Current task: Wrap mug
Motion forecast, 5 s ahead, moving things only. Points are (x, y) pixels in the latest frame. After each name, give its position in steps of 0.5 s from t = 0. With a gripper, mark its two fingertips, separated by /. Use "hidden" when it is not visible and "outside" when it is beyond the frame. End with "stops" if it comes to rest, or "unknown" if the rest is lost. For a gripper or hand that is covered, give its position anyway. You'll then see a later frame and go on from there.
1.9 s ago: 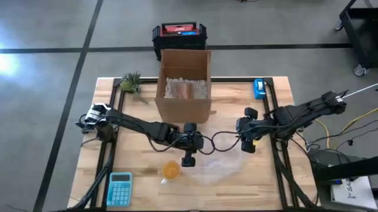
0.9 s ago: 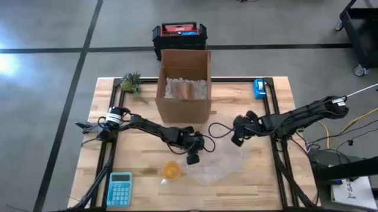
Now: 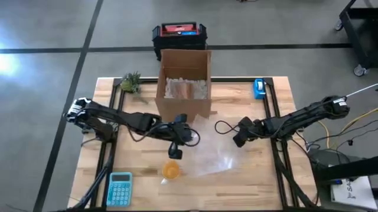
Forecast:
orange and white mug: (171, 171) (171, 171) (171, 171) hidden hidden (171, 171) (171, 171) (171, 170) (171, 170) (173, 166) (175, 164)
clear bubble wrap sheet: (210, 146) (206, 138) (206, 142) (205, 151) (202, 158) (198, 161) (198, 160) (199, 159) (201, 158) stops
left gripper: (192, 138)/(193, 136) (186, 125)/(187, 122) (177, 140)/(178, 138) (172, 164)/(174, 162) (165, 182)/(167, 179) (156, 188)/(156, 182) (158, 189)/(155, 181) (163, 187)/(158, 179) (168, 185)/(161, 177) (168, 185)/(161, 175) (170, 184)/(163, 172)

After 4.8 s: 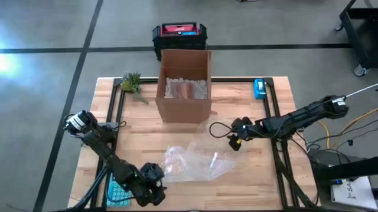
orange and white mug: (174, 165) (176, 162) (176, 159) (179, 163) (180, 163) (171, 168) hidden hidden hidden hidden (175, 153)
left gripper: (167, 186)/(161, 174) (175, 180)/(165, 169) (172, 174)/(167, 167) (172, 173)/(168, 169) (172, 171)/(169, 168) (165, 177)/(162, 174) (156, 179)/(154, 176) (148, 181)/(145, 178) (139, 183)/(137, 180) (154, 173)/(152, 170) (168, 163)/(166, 161)
right gripper: (232, 136)/(231, 132) (232, 136)/(231, 132) (232, 136)/(231, 132) (232, 137)/(231, 133) (232, 137)/(231, 134) (232, 137)/(231, 134) (229, 142)/(228, 138) (226, 146)/(226, 142) (224, 150)/(223, 147) stops

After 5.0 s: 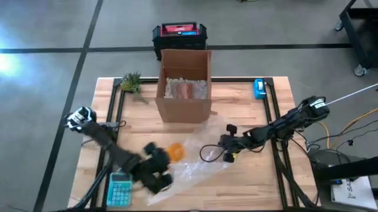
orange and white mug: (175, 153) (185, 155) (195, 156) stops
clear bubble wrap sheet: (197, 158) (197, 159) (197, 160) (197, 160) (197, 160) (198, 161) (198, 162) (198, 163) (201, 164) (201, 164) (198, 165)
left gripper: (168, 163)/(166, 161) (178, 161)/(176, 159) (188, 160)/(187, 157) (185, 163)/(182, 154) (180, 164)/(177, 155) (179, 163)/(177, 154) (178, 162)/(177, 154) (179, 175)/(179, 167) (170, 193)/(173, 186) (172, 191)/(174, 184) (178, 183)/(175, 173)
right gripper: (221, 150)/(220, 147) (221, 150)/(220, 147) (221, 150)/(220, 147) (215, 156)/(214, 149) (212, 167)/(211, 159) (218, 182)/(215, 175) (225, 195)/(220, 189) (229, 192)/(223, 186) (237, 181)/(232, 174) (234, 152)/(233, 144) (231, 143)/(230, 135)

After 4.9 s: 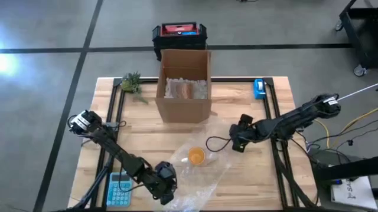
orange and white mug: (196, 157) (196, 157) (196, 157) (196, 157) (198, 160) (194, 164) stops
clear bubble wrap sheet: (198, 165) (197, 166) (197, 166) (197, 166) (197, 166) (197, 167) (197, 167) (197, 168) (197, 168) (196, 170) (194, 172)
left gripper: (176, 187)/(174, 177) (184, 166)/(177, 158) (185, 164)/(180, 156) (188, 164)/(185, 160) (190, 167)/(187, 164) (187, 171)/(185, 168) stops
right gripper: (232, 143)/(230, 135) (230, 143)/(229, 135) (230, 143)/(229, 135) (229, 143)/(228, 135) (230, 143)/(229, 135) (230, 143)/(230, 135) (229, 143)/(228, 135) (227, 137)/(227, 130) (223, 137)/(223, 133) (218, 144)/(217, 141) (213, 151)/(212, 149)

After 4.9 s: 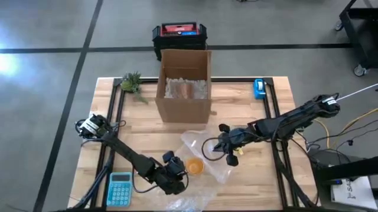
clear bubble wrap sheet: (194, 171) (193, 174) (190, 178) (189, 179) stops
left gripper: (187, 173)/(185, 170) (187, 173)/(185, 170) (187, 173)/(185, 170) (186, 172)/(183, 166) (185, 172)/(181, 163) (188, 174)/(184, 165) (191, 175)/(187, 167) (191, 174)/(187, 168) (191, 174)/(187, 168) (186, 172)/(181, 164) (187, 172)/(182, 164)
right gripper: (213, 150)/(213, 148) (213, 156)/(211, 154) (209, 164)/(208, 162) (201, 168)/(200, 166) (194, 172)/(192, 169) (192, 172)/(191, 169) (192, 171)/(191, 167) (192, 169)/(191, 163) (192, 176)/(190, 169) (190, 175)/(189, 171) (192, 172)/(190, 167)

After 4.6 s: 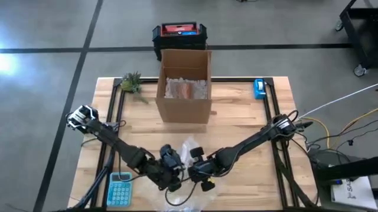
left gripper: (184, 172)/(180, 163) (187, 172)/(183, 164) (191, 172)/(187, 165) (191, 172)/(189, 167) (194, 172)/(191, 168) (193, 173)/(190, 165) (191, 171)/(187, 158) (193, 173)/(189, 165) (194, 173)/(191, 168) stops
right gripper: (190, 174)/(188, 171) (192, 171)/(191, 166) (194, 168)/(193, 161) (198, 165)/(197, 158) (199, 172)/(197, 167) (197, 173)/(195, 169) (196, 173)/(195, 169) (196, 173)/(195, 169) (196, 167)/(194, 161) (196, 171)/(194, 166) (197, 173)/(195, 167)

